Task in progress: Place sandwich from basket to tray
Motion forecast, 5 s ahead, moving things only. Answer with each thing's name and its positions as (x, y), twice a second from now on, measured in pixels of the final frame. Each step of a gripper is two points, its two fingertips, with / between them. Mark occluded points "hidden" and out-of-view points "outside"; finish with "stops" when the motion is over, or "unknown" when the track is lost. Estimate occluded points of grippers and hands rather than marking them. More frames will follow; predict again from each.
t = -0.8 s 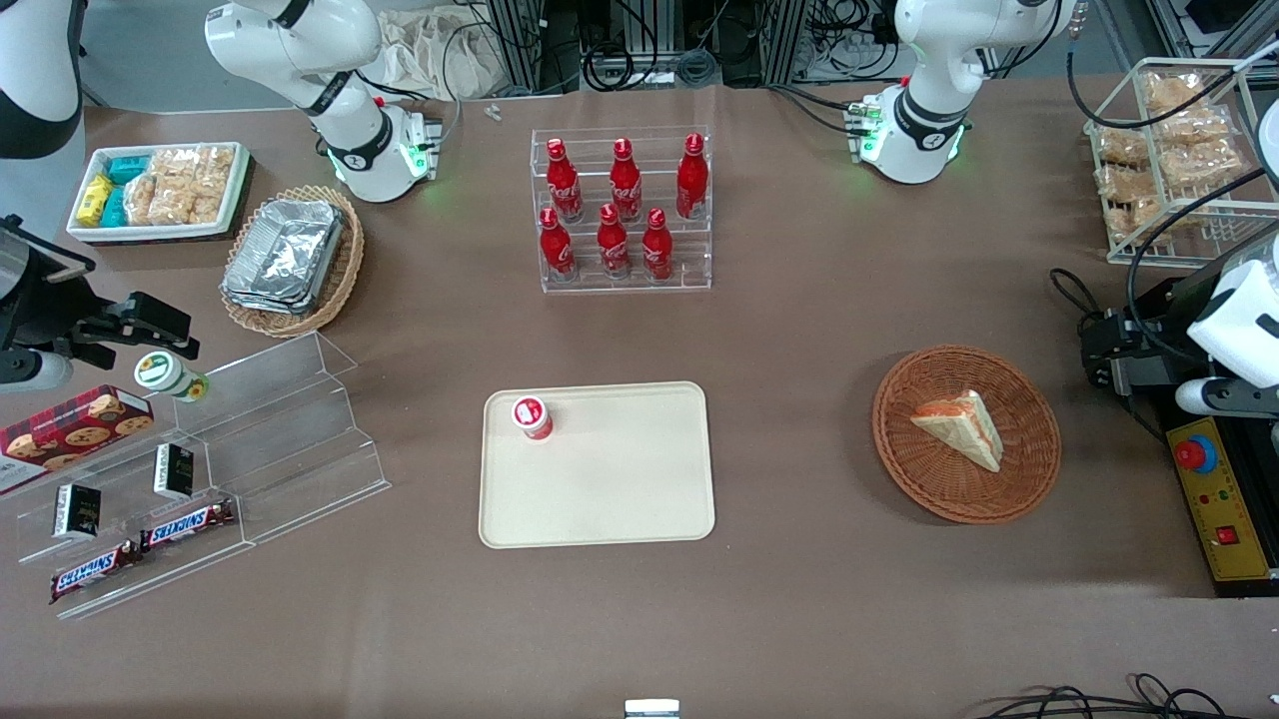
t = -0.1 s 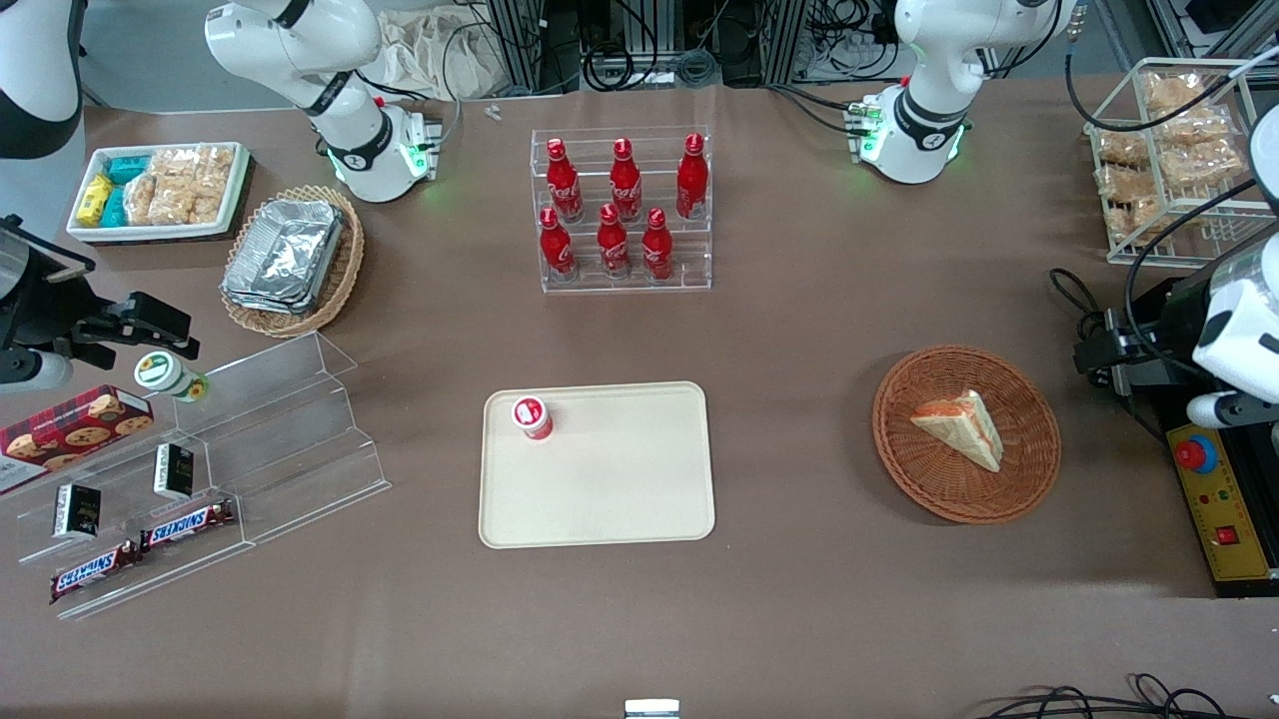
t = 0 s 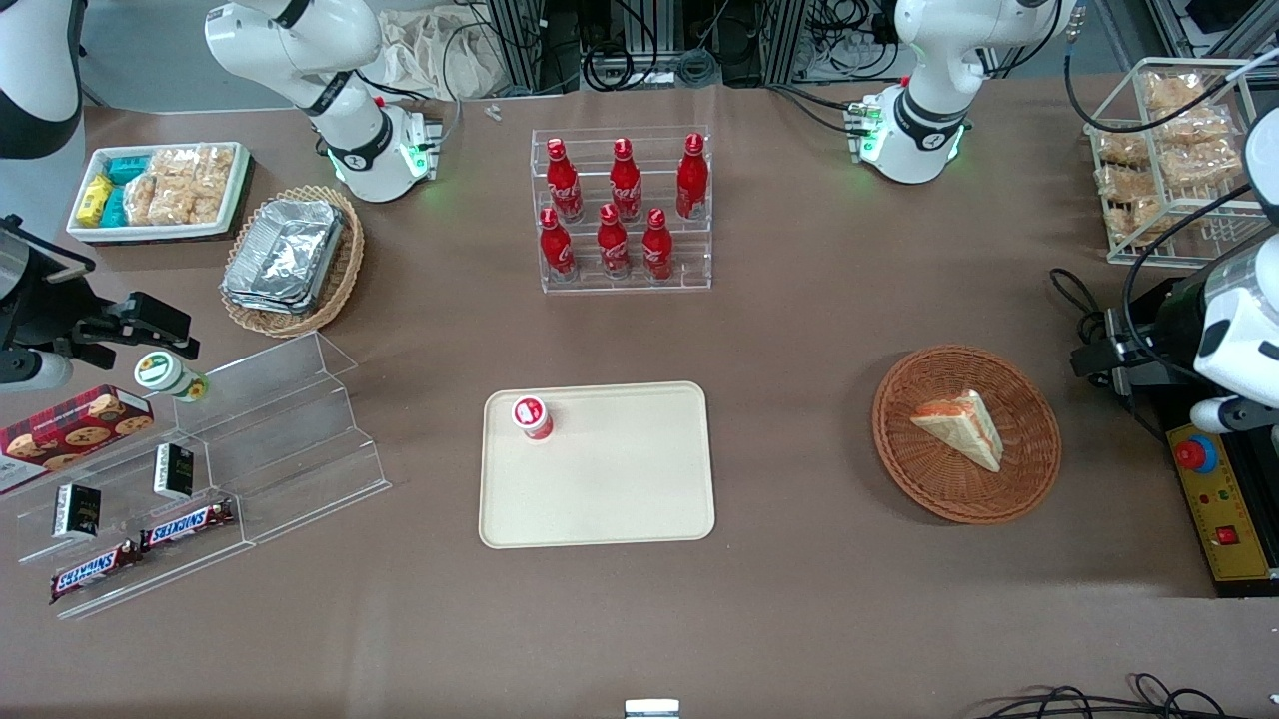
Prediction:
triangular sandwich: (963, 427) (963, 427) (963, 427) (963, 427) (963, 427) (963, 427) (966, 429) (978, 423) (976, 395) (828, 402) (722, 433)
gripper: (1076, 373)/(1149, 353) (1044, 404)/(1093, 362) (997, 424)/(1032, 380) (969, 425)/(1000, 383) (963, 430)/(993, 388) (953, 435)/(982, 394) (955, 438)/(967, 419) (979, 428)/(986, 417) (996, 391)/(1006, 381) (821, 392)/(834, 387) (702, 417)/(714, 415)

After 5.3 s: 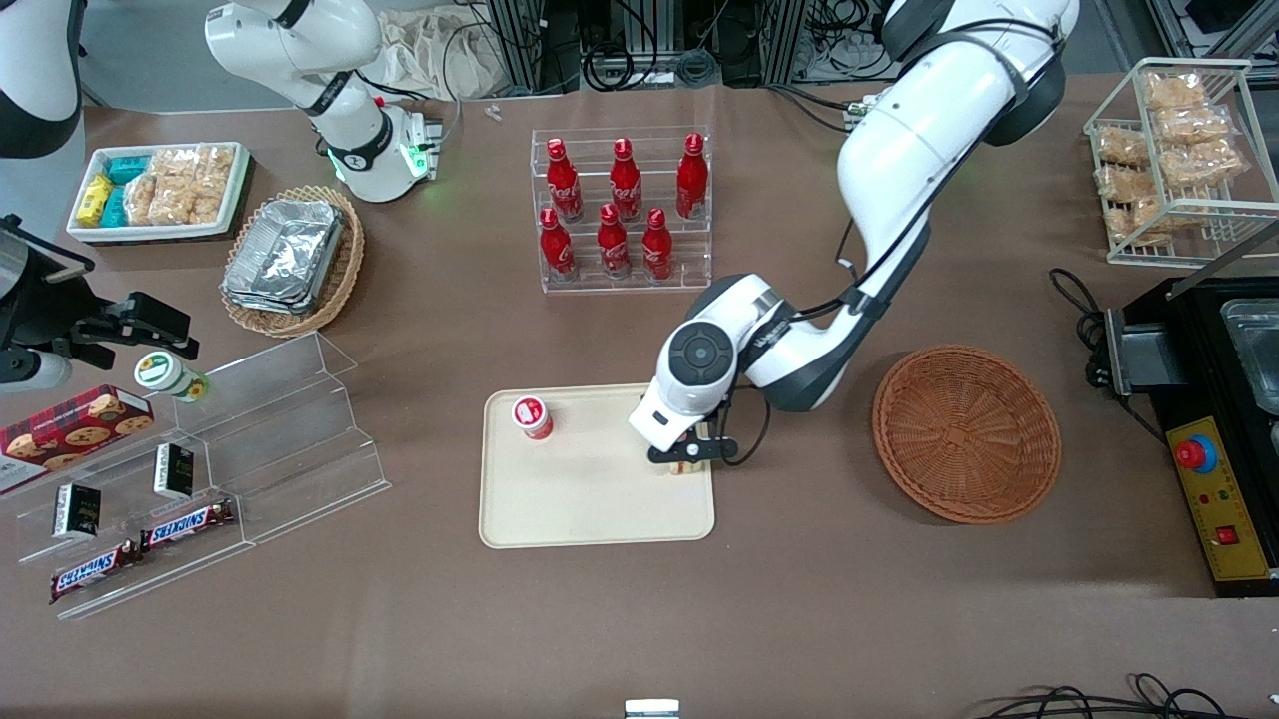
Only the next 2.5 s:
gripper: (676, 415)/(688, 414) (669, 421)/(691, 420) (652, 443)/(708, 438) (736, 448)/(800, 436) (916, 439)/(987, 431) (1044, 404)/(1115, 400)

